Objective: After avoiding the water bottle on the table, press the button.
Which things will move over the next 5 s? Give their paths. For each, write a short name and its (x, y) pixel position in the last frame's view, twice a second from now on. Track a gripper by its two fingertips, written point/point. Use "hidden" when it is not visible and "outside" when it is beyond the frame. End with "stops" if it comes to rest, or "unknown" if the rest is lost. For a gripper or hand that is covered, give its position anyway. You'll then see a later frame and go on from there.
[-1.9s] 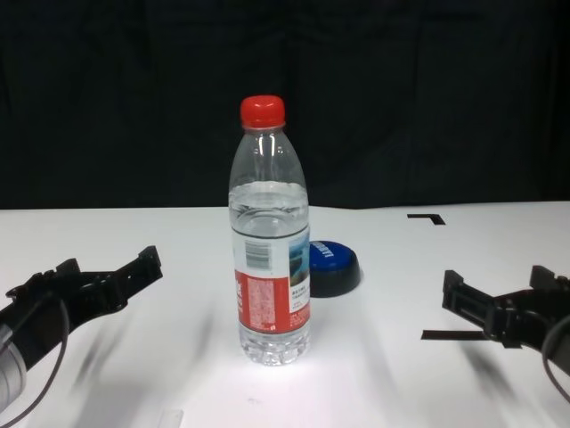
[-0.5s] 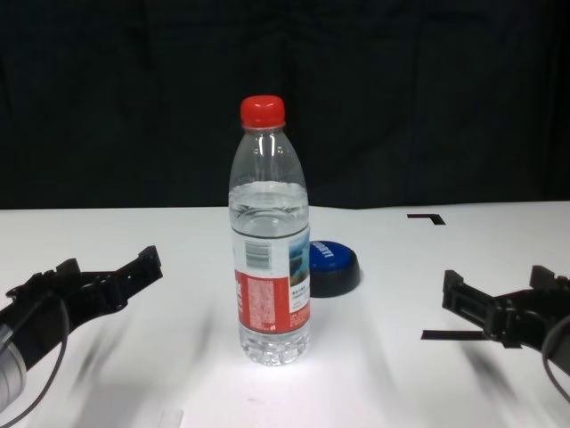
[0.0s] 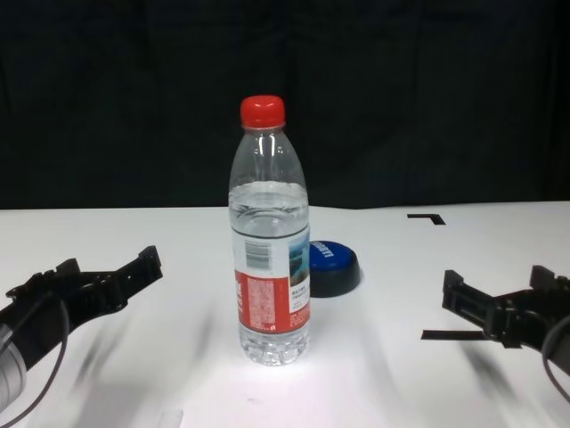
robot's left gripper: (41, 243)/(123, 254) (43, 239)/(126, 251) (43, 229)/(126, 245) (44, 220)/(128, 240) (59, 221)/(143, 246) (75, 235)/(158, 261) (96, 240)/(178, 267) (120, 234)/(198, 260) (139, 226)/(214, 252) (146, 221)/(220, 247) (145, 220)/(219, 245)

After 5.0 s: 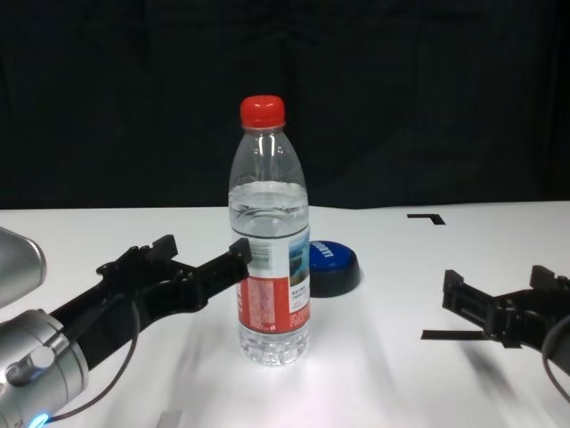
robot's left gripper: (145, 220)/(219, 245) (126, 219)/(203, 243) (90, 215)/(170, 238) (51, 213)/(135, 234) (23, 218)/(110, 238) (11, 230)/(99, 250) (8, 240)/(96, 259) (10, 235)/(97, 254) (21, 222)/(104, 242) (38, 211)/(117, 232) (55, 201)/(130, 221)

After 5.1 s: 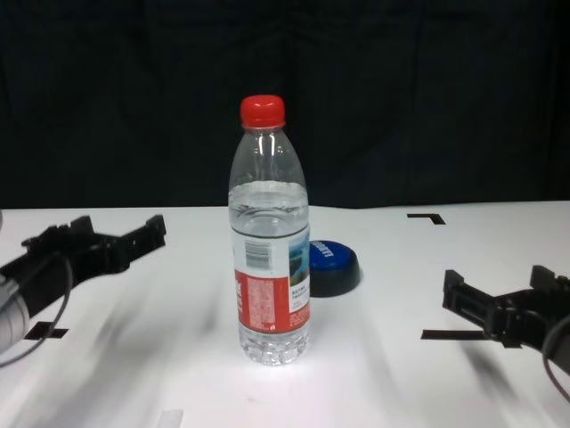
robot's left gripper: (58, 198)/(132, 219) (70, 187)/(140, 208) (83, 176)/(150, 199) (101, 169)/(164, 193) (121, 162)/(181, 186) (137, 158)/(195, 183) (154, 157)/(210, 182) (170, 158)/(226, 183) (181, 160)/(236, 185) (187, 160)/(242, 185) (186, 158)/(240, 183)

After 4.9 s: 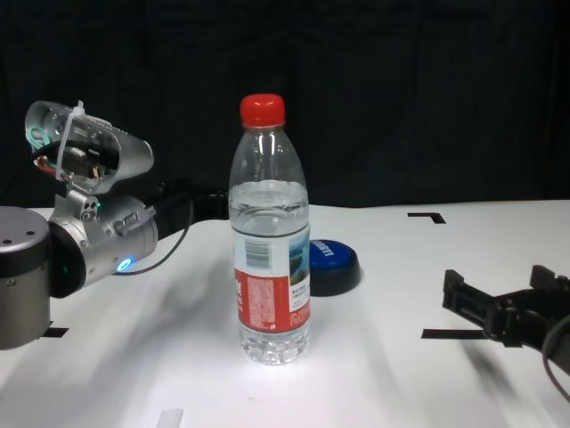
robot's left gripper: (187, 159)/(242, 184) (173, 157)/(229, 181) (149, 154)/(207, 178) (121, 153)/(183, 176) (94, 155)/(160, 177) (74, 163)/(143, 185) (60, 173)/(132, 194) (52, 183)/(127, 204) (45, 189)/(122, 209) (36, 192)/(115, 212) (28, 197)/(108, 217)

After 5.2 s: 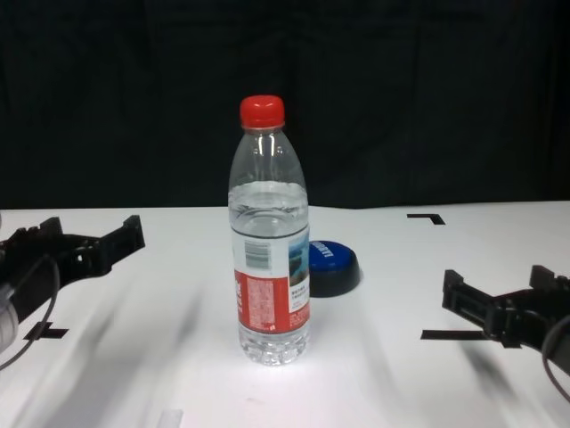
robot's left gripper: (25, 200)/(106, 220) (17, 206)/(100, 226) (4, 209)/(90, 228) outside/(79, 231) outside/(68, 236) outside/(61, 243) outside/(65, 252) outside/(76, 259) outside/(81, 263) stops

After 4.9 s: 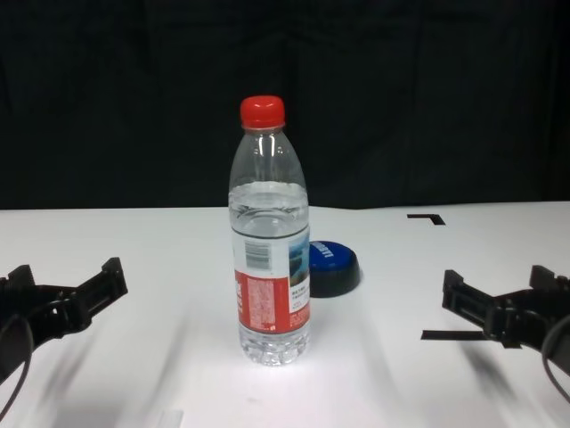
robot's right gripper: (445, 267)/(525, 268) (444, 264)/(523, 265) (434, 249)/(511, 250) (423, 223)/(498, 222) (412, 205)/(486, 202) (406, 201)/(476, 196) (395, 204)/(463, 197) (383, 202)/(450, 194) (374, 194)/(440, 186) (364, 188)/(430, 181) (358, 188)/(422, 180)

